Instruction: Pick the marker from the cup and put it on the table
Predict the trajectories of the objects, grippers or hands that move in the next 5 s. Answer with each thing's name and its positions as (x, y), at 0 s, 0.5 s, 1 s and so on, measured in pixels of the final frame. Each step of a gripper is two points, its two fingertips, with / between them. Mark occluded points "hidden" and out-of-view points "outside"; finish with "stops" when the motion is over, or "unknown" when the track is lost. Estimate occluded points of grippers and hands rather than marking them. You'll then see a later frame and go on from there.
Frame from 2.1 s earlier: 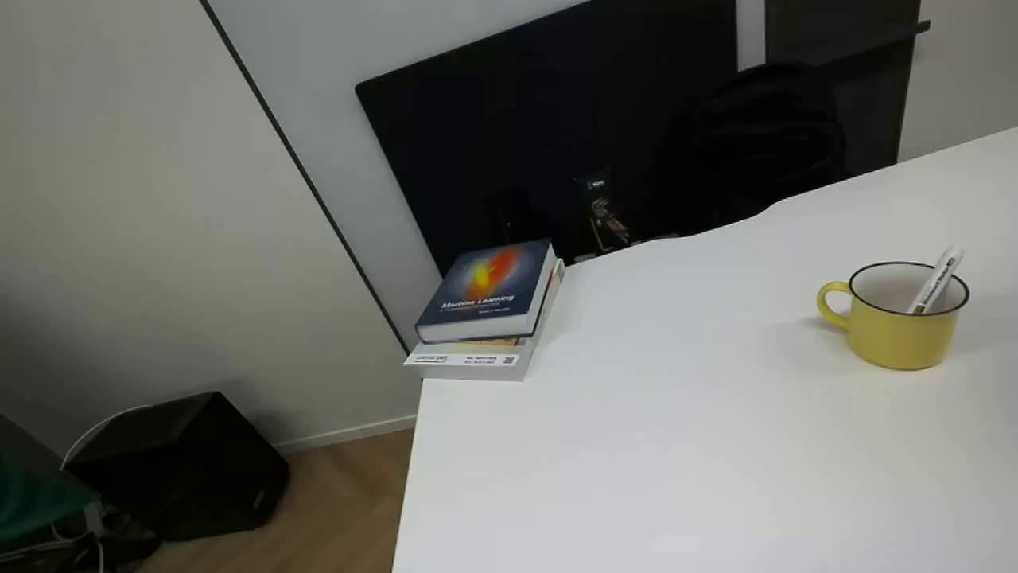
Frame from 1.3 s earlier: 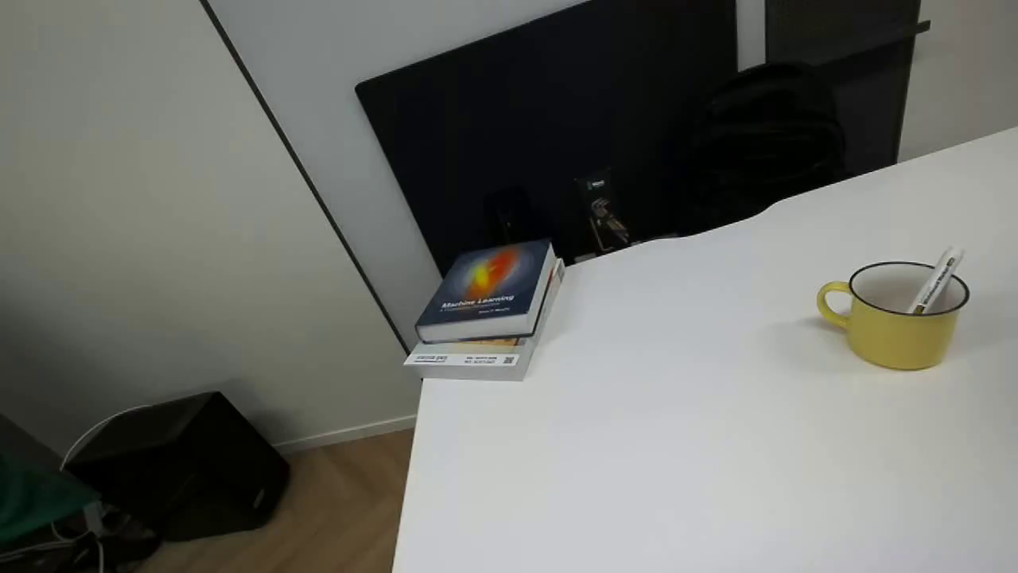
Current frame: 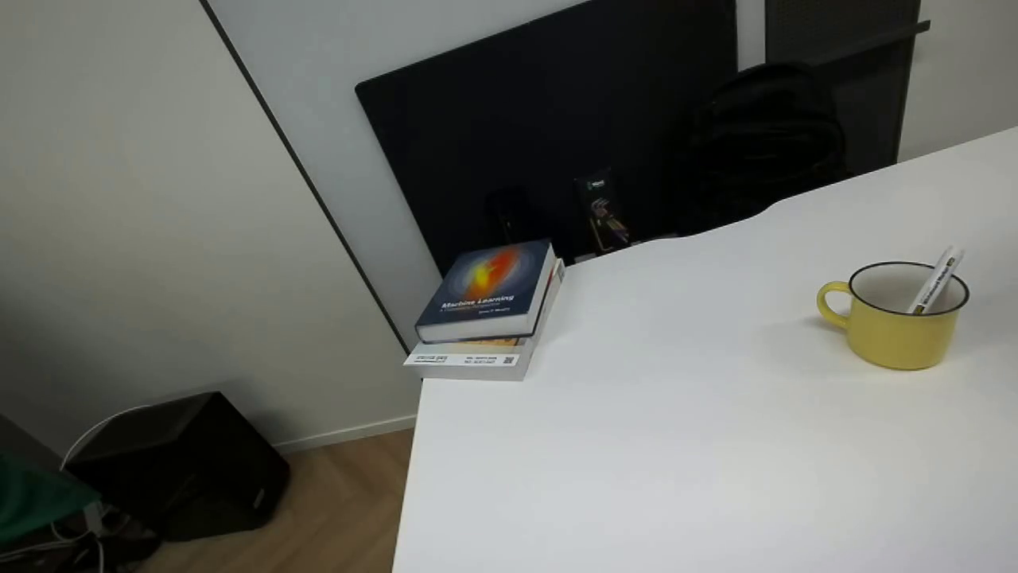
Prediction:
black robot gripper: outside outside (1008, 142)/(1016, 154) (970, 159)/(1016, 172) (961, 163)/(1016, 176) (963, 172)/(1016, 185) (958, 188)/(1016, 201) (952, 205)/(1016, 218) (947, 219)/(1016, 232) (946, 229)/(1016, 242) (947, 236)/(1016, 249)

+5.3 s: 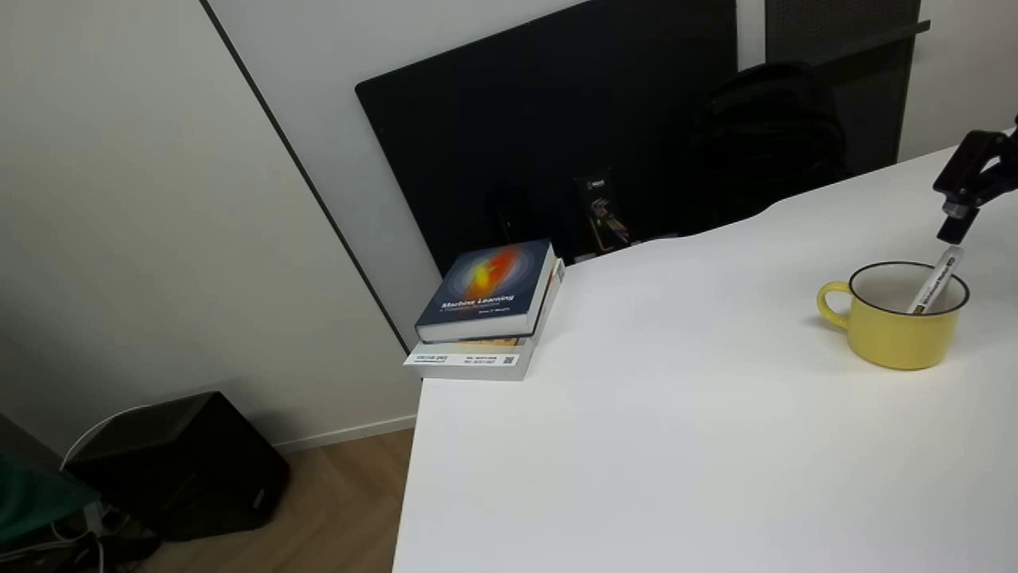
white marker with blue cap: (929, 293) (929, 293) (929, 293) (927, 291) (928, 290) (929, 290) (913, 277) (897, 249) (909, 216) (983, 197) hidden
black robot gripper: (948, 240)/(1016, 253) (941, 239)/(1016, 252) (939, 247)/(1015, 259) (946, 259)/(995, 266) (942, 255)/(979, 261) (937, 252)/(963, 257) (919, 237)/(943, 241) (900, 206)/(922, 209) (908, 164)/(933, 165) (970, 138)/(1004, 135) outside

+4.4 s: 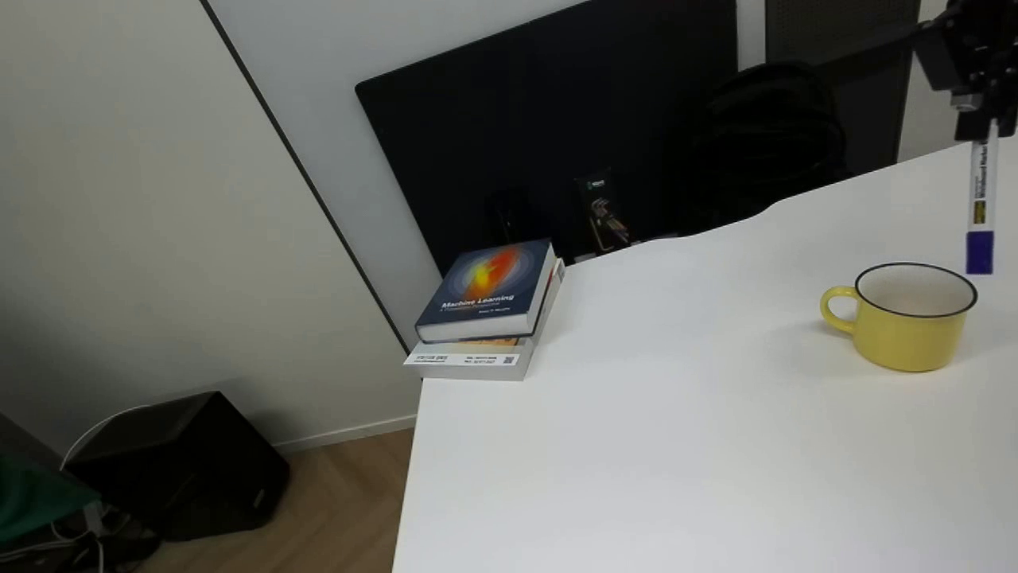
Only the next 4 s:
black robot gripper: (970, 138)/(1004, 135) outside outside outside outside outside (1016, 298)/(1016, 302) (1016, 284)/(1016, 294) (1016, 269)/(1016, 283)

